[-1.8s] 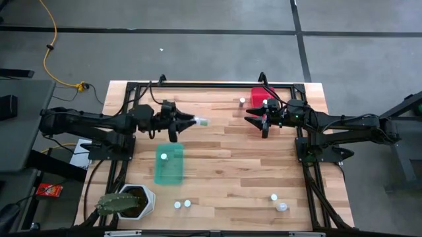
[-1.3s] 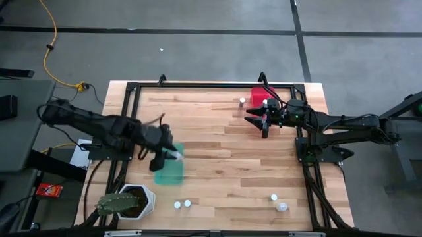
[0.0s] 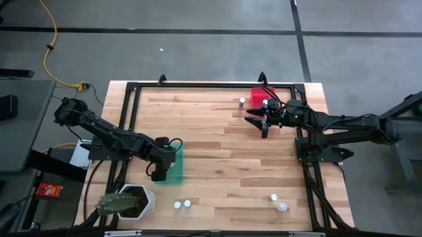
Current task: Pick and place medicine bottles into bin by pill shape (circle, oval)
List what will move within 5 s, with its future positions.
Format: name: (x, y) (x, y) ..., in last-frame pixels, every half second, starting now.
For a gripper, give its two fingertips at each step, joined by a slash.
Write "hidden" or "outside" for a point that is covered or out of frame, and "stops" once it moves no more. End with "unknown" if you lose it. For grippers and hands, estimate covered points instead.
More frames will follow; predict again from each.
robot's left gripper: (170, 159)/(169, 168) (189, 135)/(190, 146) (195, 118)/(197, 126) stops
robot's right gripper: (244, 118)/(246, 112) (244, 118)/(246, 111) (244, 118)/(246, 111) (244, 118)/(246, 111) (242, 112)/(245, 107) (241, 98)/(248, 95) (240, 101)/(247, 98) stops

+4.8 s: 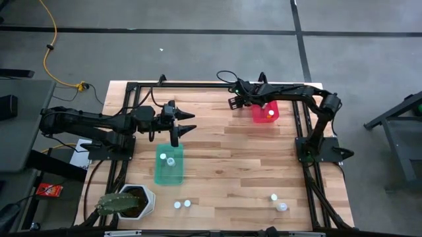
robot's left gripper: (195, 116)/(196, 126) (195, 116)/(196, 126) (195, 116)/(196, 126) (195, 117)/(196, 126) (203, 123)/(204, 131) (203, 115)/(204, 123) (212, 128)/(212, 136) (214, 129)/(215, 137) (215, 130)/(215, 136) (215, 131)/(215, 135) (211, 128)/(211, 131)
robot's right gripper: (239, 102)/(245, 100) (239, 101)/(244, 100) (239, 100)/(243, 98) (227, 109)/(229, 106) (215, 127)/(216, 123) (215, 130)/(215, 126) (214, 131)/(214, 127) (214, 132)/(214, 128) (214, 131)/(214, 127) (214, 131)/(214, 127) (215, 125)/(216, 117)

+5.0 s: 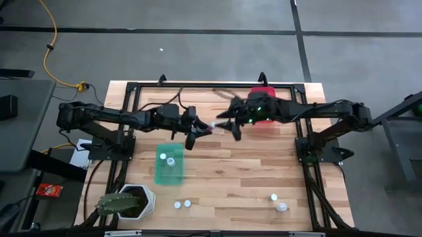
small bottle of red pills: (210, 127) (194, 130) (179, 133) (177, 149) (174, 165) hidden hidden hidden (171, 172) stops
robot's left gripper: (211, 128)/(211, 131) (191, 114)/(190, 117) (180, 137)/(179, 140) (173, 158)/(171, 162) (171, 164)/(170, 168) (168, 171)/(168, 175) (168, 170)/(168, 175) (169, 170)/(168, 176) (168, 168)/(167, 176) (180, 112)/(180, 121) (187, 113)/(187, 121)
robot's right gripper: (215, 125)/(216, 117) (225, 107)/(227, 100) (225, 108)/(227, 101) (226, 108)/(229, 101) (227, 108)/(230, 101) (228, 109)/(230, 102) (228, 110)/(231, 103) (228, 110)/(231, 103) (228, 110)/(231, 103) (231, 109)/(233, 102) (231, 110)/(234, 102)

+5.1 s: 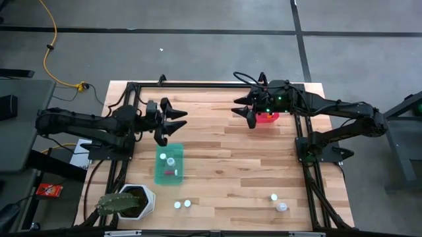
small bottle of pinkish pills: (273, 197) (273, 197) (273, 197) hidden hidden hidden hidden (248, 149) (222, 122) (222, 123) (205, 135)
robot's left gripper: (187, 113)/(187, 121) (188, 113)/(187, 121) (188, 112)/(188, 120) (188, 112)/(188, 119) (188, 112)/(188, 119) (188, 112)/(188, 120) (188, 112)/(188, 119) (188, 112)/(188, 119) (188, 114)/(187, 120) (188, 114)/(187, 120) (189, 123)/(188, 130)
robot's right gripper: (231, 110)/(234, 102) (233, 118)/(235, 112) (265, 177)/(271, 172) (271, 199)/(279, 194) (271, 200)/(279, 196) (270, 199)/(278, 195) (272, 198)/(277, 196) (251, 150)/(254, 147) (226, 124)/(226, 120) (226, 124)/(226, 120) (212, 143)/(212, 139)

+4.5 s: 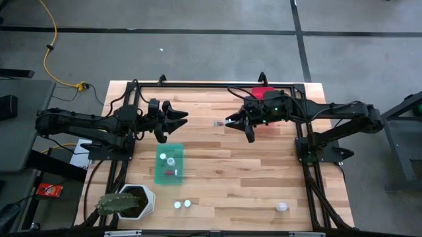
small bottle of pinkish pills: (222, 123) (205, 135) (188, 146) (191, 146) (207, 139) (217, 138) (220, 138) (220, 139) (219, 139) (218, 139) (215, 135)
robot's left gripper: (188, 114)/(187, 120) (189, 123)/(188, 130) (181, 113)/(180, 120) (173, 108)/(171, 114) (176, 116)/(175, 122) (203, 124)/(203, 131) (219, 137)/(219, 144) (219, 139)/(219, 146) (219, 140)/(219, 145) (219, 140)/(219, 144) (217, 137)/(218, 140)
robot's right gripper: (226, 124)/(226, 120) (212, 143)/(212, 139) (194, 153)/(194, 149) (179, 156)/(179, 152) (210, 140)/(210, 135) (225, 135)/(225, 131) (224, 143)/(223, 138) (221, 143)/(220, 138) (221, 141)/(220, 137) (220, 141)/(220, 136) (221, 136)/(222, 126)

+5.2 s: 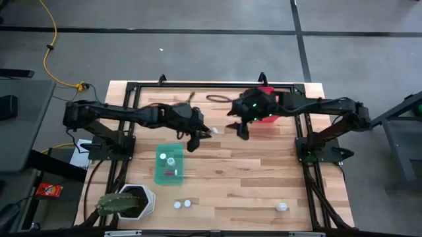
small bottle of pinkish pills: (212, 132) (169, 147) (170, 163) (174, 169) stops
robot's left gripper: (211, 132)/(211, 136) (167, 149)/(166, 153) (168, 165)/(168, 169) (171, 170)/(171, 174) (173, 164)/(173, 168) (173, 163)/(172, 170) (184, 144)/(184, 153) (191, 116)/(192, 124) stops
robot's right gripper: (226, 127)/(227, 116) (232, 114)/(235, 104) (233, 114)/(235, 104) (233, 112)/(236, 102) (233, 112)/(236, 102) (233, 112)/(236, 102) (234, 113)/(237, 103) (233, 122)/(236, 112) (229, 128)/(230, 119) stops

